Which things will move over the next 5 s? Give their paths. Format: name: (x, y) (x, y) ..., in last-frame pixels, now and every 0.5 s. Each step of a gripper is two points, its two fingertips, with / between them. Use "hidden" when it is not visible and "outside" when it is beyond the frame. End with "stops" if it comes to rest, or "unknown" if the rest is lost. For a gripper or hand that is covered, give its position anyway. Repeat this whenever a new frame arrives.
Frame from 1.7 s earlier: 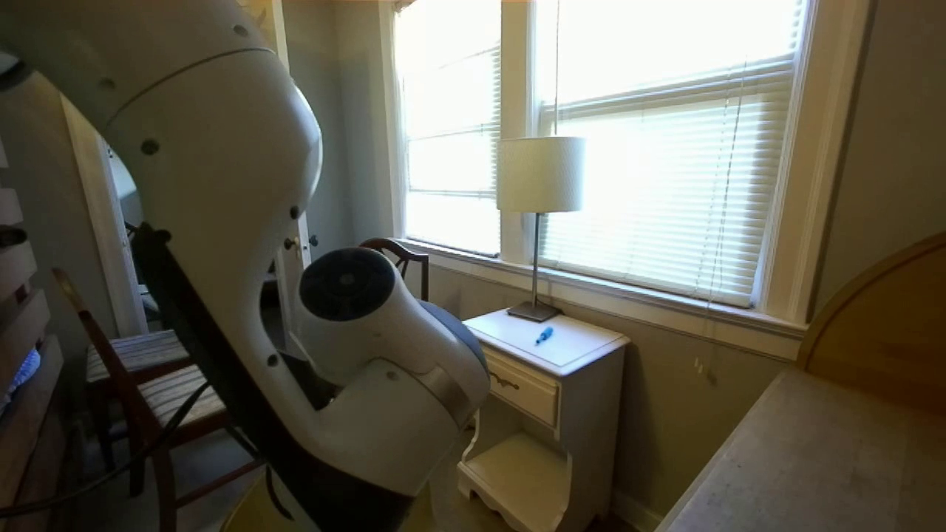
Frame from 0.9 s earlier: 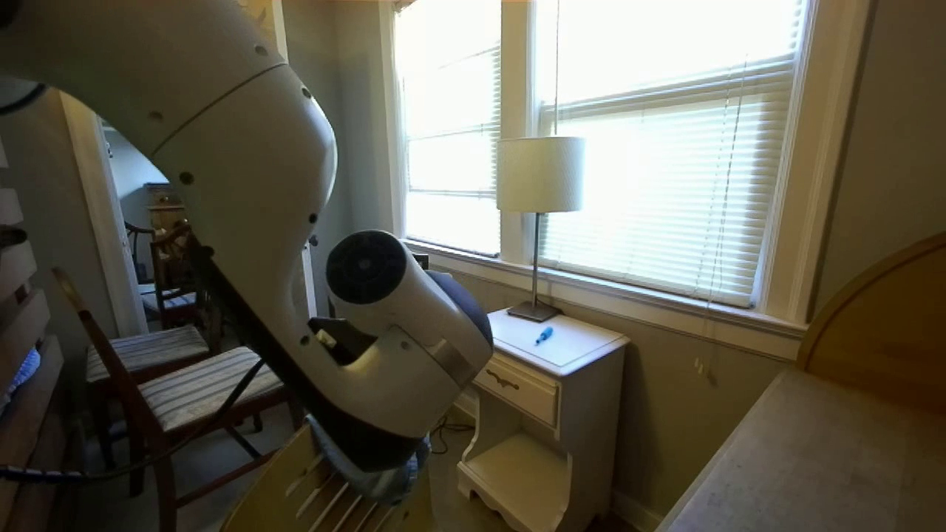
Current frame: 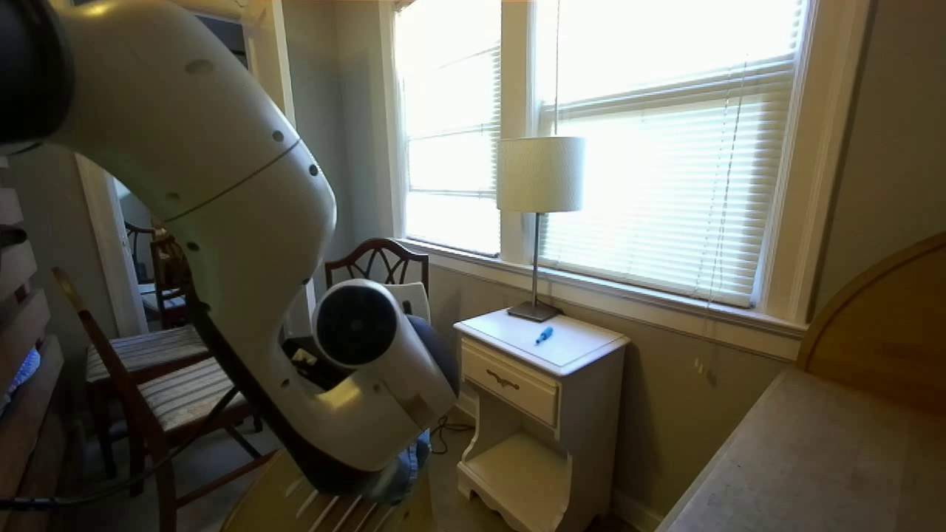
blue cloth: (367, 448) hidden hidden (367, 448) (367, 448) (368, 447) (373, 443) (380, 440) (417, 437) (488, 443) hidden
gripper: (364, 318)/(357, 313) (355, 364)/(328, 340) (398, 402)/(362, 365) (386, 389)/(350, 355) (373, 390)/(339, 356) (364, 394)/(339, 368) (360, 384)/(353, 377) (369, 369)/(369, 369) (452, 346)/(451, 346) (516, 351)/(516, 351) (525, 364)/(525, 364)

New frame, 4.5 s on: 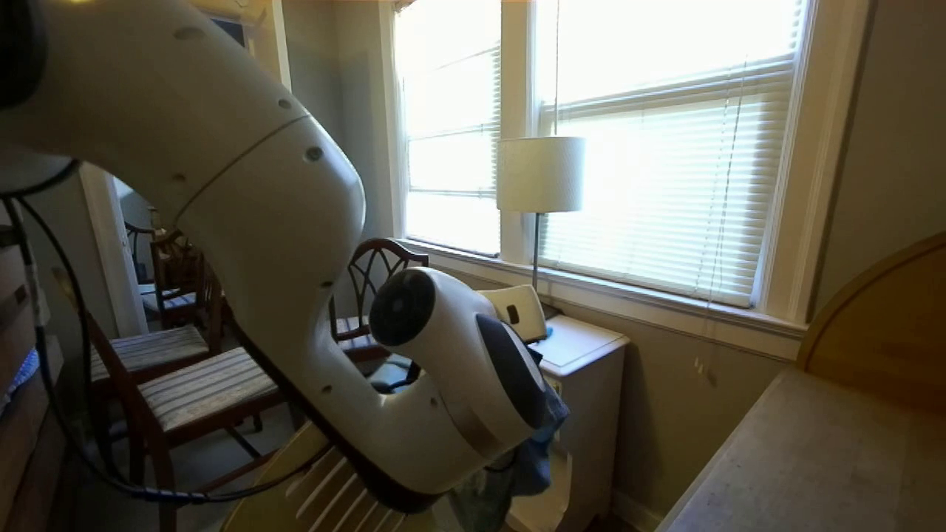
blue cloth: (488, 443) hidden hidden hidden hidden hidden (783, 495) hidden hidden hidden hidden
gripper: (514, 350)/(513, 349) (527, 363)/(527, 362) (469, 424)/(469, 423) (433, 498)/(433, 497) (433, 507)/(433, 507) (594, 528)/(593, 527) outside outside outside stops

